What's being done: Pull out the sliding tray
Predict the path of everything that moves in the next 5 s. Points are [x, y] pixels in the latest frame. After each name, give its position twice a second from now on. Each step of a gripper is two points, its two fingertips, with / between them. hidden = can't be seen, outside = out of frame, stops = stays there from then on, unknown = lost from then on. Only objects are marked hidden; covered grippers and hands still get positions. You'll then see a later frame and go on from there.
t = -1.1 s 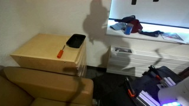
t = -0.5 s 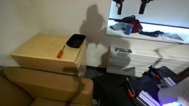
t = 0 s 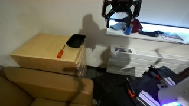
gripper: [127, 27]/[108, 27] [125, 30]/[107, 30] [115, 46]/[101, 45] [113, 49]/[101, 48] [105, 51]/[94, 49] [98, 55]/[88, 52] [98, 58]/[87, 57] [93, 57]/[83, 55] [91, 57]/[82, 55] [89, 61]/[80, 58] [89, 61]/[80, 58]

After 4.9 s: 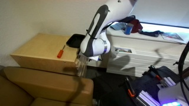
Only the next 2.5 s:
wooden sliding tray: [71, 52] [71, 52] [71, 52] [72, 52] [75, 53] [88, 54]
gripper: [89, 61]/[80, 58] [88, 61]/[80, 57] [87, 61]/[79, 57] [88, 58]/[80, 56] [93, 58]/[85, 55] [107, 60]/[99, 57]

